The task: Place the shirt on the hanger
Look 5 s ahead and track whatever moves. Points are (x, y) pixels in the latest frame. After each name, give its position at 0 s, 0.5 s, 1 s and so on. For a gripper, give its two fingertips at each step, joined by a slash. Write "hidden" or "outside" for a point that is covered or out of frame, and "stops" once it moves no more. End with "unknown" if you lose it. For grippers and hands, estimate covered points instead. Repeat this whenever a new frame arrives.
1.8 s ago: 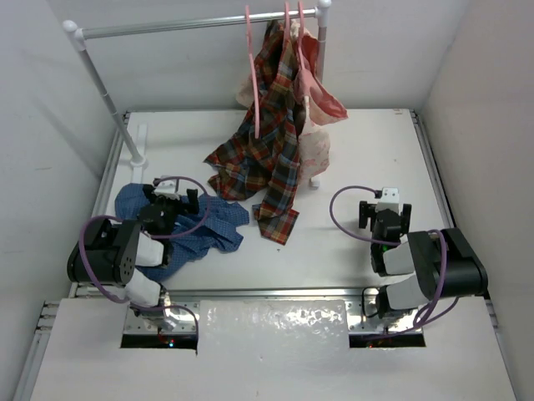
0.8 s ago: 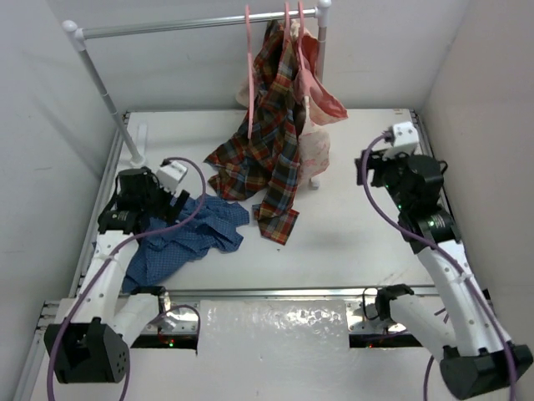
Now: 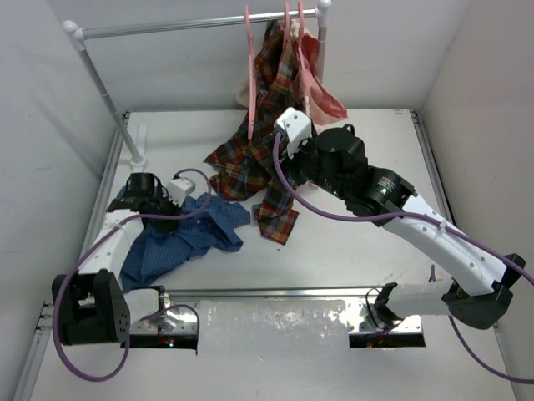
blue checked shirt: (174, 232) (173, 219) (170, 226) (168, 231) (169, 230) (171, 228) (185, 236) stops
robot's left gripper: (178, 227)/(178, 227) (182, 174)/(182, 174) (179, 187)/(179, 187) (175, 194)/(184, 202) (157, 193)/(162, 195) (169, 170)/(169, 170) (183, 207)/(186, 209) (175, 202)/(183, 207) (182, 206)/(182, 206) stops
robot's right gripper: (269, 166)/(290, 145) (250, 200)/(264, 170) (218, 235)/(233, 205) (220, 208)/(220, 208) (219, 215)/(219, 215) (211, 225)/(211, 225) (241, 209)/(241, 209) (237, 215)/(251, 202) (231, 211)/(245, 186) (232, 104)/(262, 83) (242, 86)/(264, 75)

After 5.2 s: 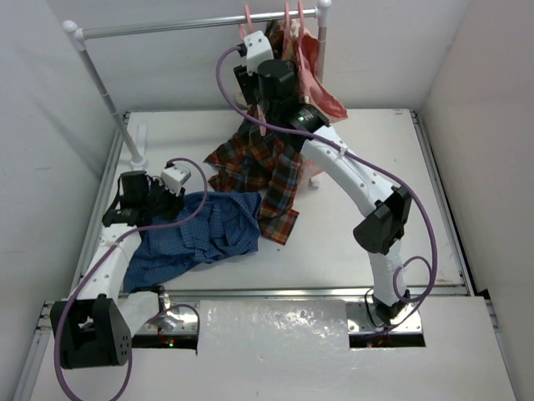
pink plastic hanger: (254, 74) (254, 73) (253, 71) (249, 79) (259, 145) (268, 187) (262, 204) (256, 217) (251, 208) (242, 207) (233, 206)
robot's left gripper: (180, 204)/(183, 206) (180, 205)/(183, 208) (180, 206)/(183, 208) (180, 206)/(183, 208) (182, 206)/(182, 206) (177, 185)/(177, 185) (178, 183)/(178, 183) (178, 175)/(178, 175) (179, 180)/(179, 180) (183, 185)/(183, 185) (201, 175)/(201, 175)
robot's right gripper: (250, 78)/(268, 70) (258, 78)/(262, 77) (258, 79)/(258, 79) (256, 81)/(256, 81) (274, 150)/(274, 150) (290, 196)/(290, 196) (292, 212)/(292, 212) (282, 223)/(282, 223) (271, 211)/(271, 211) (269, 203)/(269, 203) (252, 210)/(252, 210)

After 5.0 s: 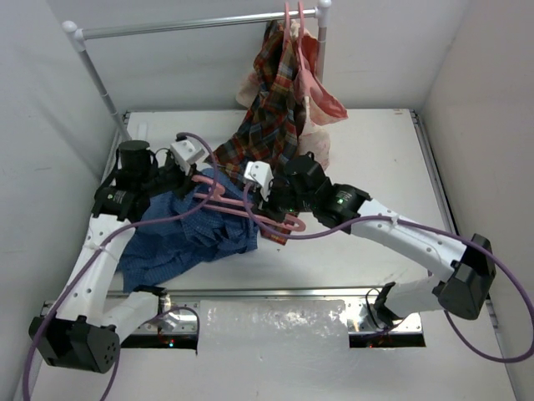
pink plastic hanger: (233, 206) (231, 210) (228, 214) (228, 211) (229, 207) (229, 206) (229, 206) (229, 206) (226, 206) (221, 202) (209, 186)
robot's left gripper: (206, 178)/(206, 178) (210, 191)/(211, 192) (189, 179)/(206, 206) (177, 176)/(196, 200) (177, 172)/(191, 192) (168, 187)/(181, 214) (189, 183)/(197, 206) (198, 198)/(199, 201) (199, 198)/(200, 203) (197, 203)/(197, 205) (185, 195)/(186, 196)
robot's right gripper: (251, 210)/(251, 210) (245, 211)/(245, 211) (247, 216)/(247, 216) (249, 212)/(249, 212) (248, 210)/(248, 210) (248, 207)/(248, 207) (248, 208)/(248, 208) (247, 209)/(247, 209) (239, 206)/(239, 206) (236, 207)/(243, 186) (259, 184)/(273, 170)

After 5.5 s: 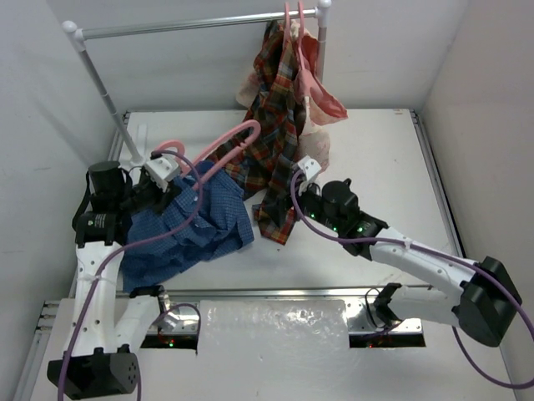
blue checked shirt: (184, 223) (184, 222) (184, 221) (186, 224) (194, 222) (193, 222) (192, 221) (189, 219) (202, 201) (209, 199) (211, 207)
pink plastic hanger: (196, 171) (193, 168) (191, 167) (202, 190) (205, 196) (201, 198) (200, 196) (196, 190) (197, 174) (200, 173) (205, 183)
robot's left gripper: (180, 189)/(181, 190) (179, 188)/(180, 189) (178, 187)/(179, 188) (180, 210)/(181, 211) (177, 208)/(177, 210) (174, 210)/(174, 212) (167, 211)/(168, 212) (166, 208)/(166, 209) (176, 192)/(176, 193) (174, 189)/(175, 190) (176, 198)/(177, 199)
robot's right gripper: (264, 205)/(284, 189) (239, 205)/(258, 192) (226, 205)/(226, 205) (267, 173)/(267, 173) (274, 181)/(274, 181) (274, 181)/(274, 180) (272, 176)/(272, 176) (246, 187)/(246, 187) (214, 191)/(214, 190) (232, 194)/(240, 167) (240, 185)/(243, 159)

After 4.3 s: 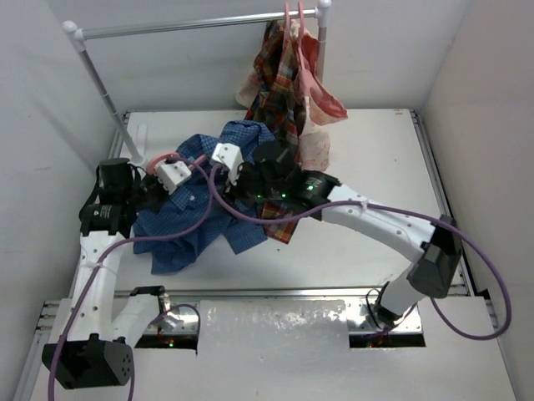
blue checked shirt: (208, 195) (210, 204) (213, 210) (212, 210) (213, 208) (214, 211) (215, 212) (217, 212) (218, 212) (219, 212) (220, 204)
pink plastic hanger: (198, 170) (204, 180) (207, 189) (207, 186) (206, 183) (207, 186) (207, 186) (209, 186) (211, 185) (213, 184) (222, 169)
robot's left gripper: (175, 189)/(176, 190) (175, 195)/(176, 196) (177, 203)/(178, 204) (179, 196)/(179, 197) (183, 193)/(184, 194) (184, 194)/(184, 195) (174, 168)/(193, 197) (172, 170)/(186, 198) (168, 176)/(174, 205) (169, 184)/(173, 213) (173, 164)/(189, 194)
robot's right gripper: (215, 206)/(225, 181) (236, 171)/(243, 143) (239, 187)/(239, 166) (233, 189)/(233, 188) (219, 180)/(220, 175) (220, 187)/(220, 187) (222, 191)/(222, 191) (229, 191)/(229, 191) (232, 193)/(232, 193) (235, 190)/(235, 190) (248, 183)/(248, 183)

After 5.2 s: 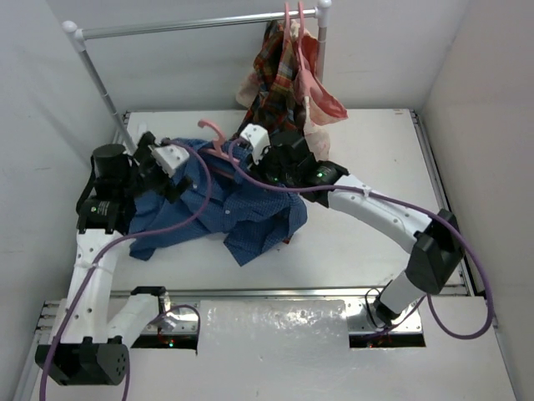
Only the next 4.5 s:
blue checked shirt: (219, 200) (226, 152) (233, 144) (229, 143) (230, 142) stops
pink plastic hanger: (225, 163) (238, 96) (235, 80) (237, 73) (240, 72) stops
robot's left gripper: (167, 152)/(190, 179) (117, 121)/(158, 130) (113, 130)/(154, 136) (120, 137)/(159, 144) (124, 140)/(162, 147) (131, 142)/(167, 151) (156, 161)/(186, 172) (195, 174)/(219, 190) (173, 192)/(199, 206) (151, 210)/(178, 221)
robot's right gripper: (249, 173)/(249, 173) (255, 116)/(255, 116) (244, 99)/(244, 99) (244, 86)/(244, 86) (246, 83)/(246, 83) (245, 106)/(269, 98) (260, 147)/(289, 129) (284, 194)/(308, 175) (321, 222)/(349, 212) (355, 235)/(382, 240)

